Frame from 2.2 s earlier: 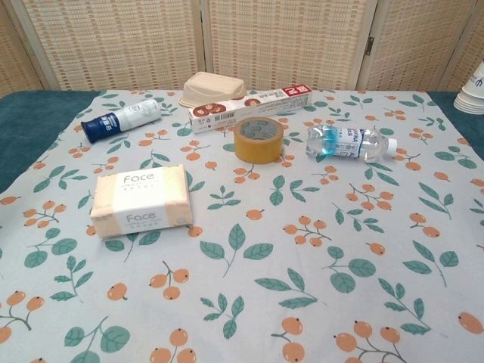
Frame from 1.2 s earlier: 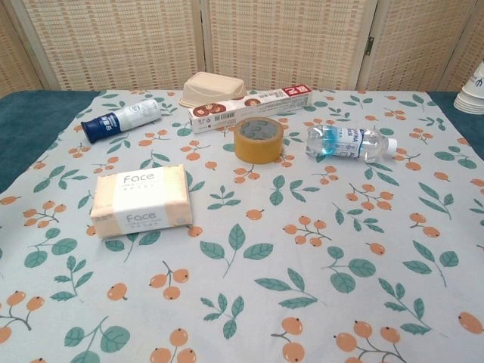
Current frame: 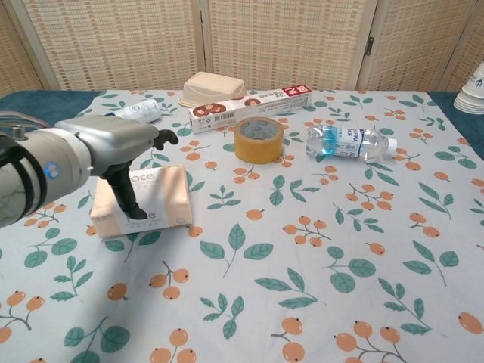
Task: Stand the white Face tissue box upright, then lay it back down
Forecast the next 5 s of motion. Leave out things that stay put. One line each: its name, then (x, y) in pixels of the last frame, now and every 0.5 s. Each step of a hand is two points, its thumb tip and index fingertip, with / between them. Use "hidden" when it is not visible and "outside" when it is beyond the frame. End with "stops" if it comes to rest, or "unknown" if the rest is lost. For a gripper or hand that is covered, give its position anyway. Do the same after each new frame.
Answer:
white and peach Face tissue pack: (141, 201) (141, 201) (141, 201) (138, 205) (163, 161) (178, 113) (127, 98) (113, 116) (138, 144) (150, 150) (149, 158)
five-fingered robot hand: (144, 216)/(175, 141) (185, 205)/(205, 133) (171, 213)/(190, 146) (158, 221)/(172, 163) (180, 173)/(180, 116) (192, 119)/(176, 64) (138, 100)/(109, 55) (124, 115)/(92, 78) (145, 142)/(117, 107) (154, 148)/(128, 113) (152, 157)/(127, 121)

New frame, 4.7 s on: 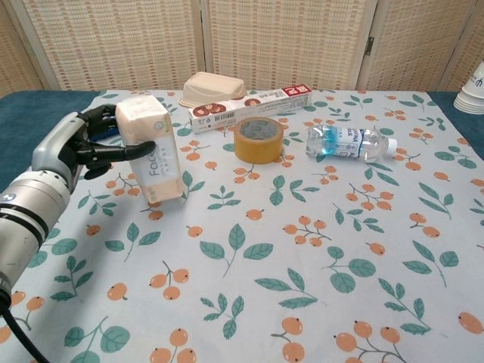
white and peach Face tissue pack: (150, 148) (148, 165) (144, 165) (140, 167) stops
five-fingered robot hand: (154, 145)/(127, 110) (151, 164)/(126, 128) (146, 168)/(113, 119) (136, 168)/(101, 109) (106, 155)/(70, 88) (48, 106)/(23, 53) (43, 94)/(39, 30) (117, 114)/(127, 43) (142, 134)/(157, 63) (134, 148)/(146, 78) (136, 157)/(144, 90)

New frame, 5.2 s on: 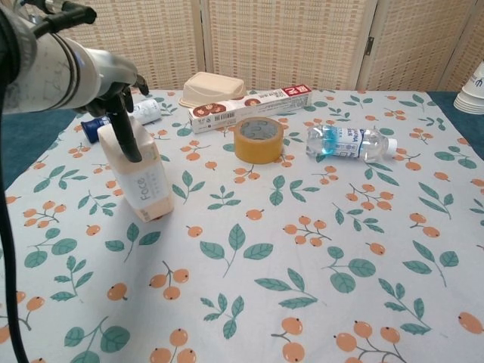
white and peach Face tissue pack: (137, 168) (136, 168) (139, 162) (167, 113) (182, 90) (173, 109) (169, 143) (168, 163) (159, 171) (154, 180) (147, 185)
five-fingered robot hand: (138, 160)/(146, 94) (127, 168)/(138, 107) (129, 160)/(139, 115) (154, 113)/(153, 69) (158, 99)/(148, 50) (144, 128)/(136, 76) (142, 161)/(136, 113) (142, 180)/(137, 134) (134, 188)/(129, 143) (129, 199)/(121, 149) (122, 198)/(103, 128)

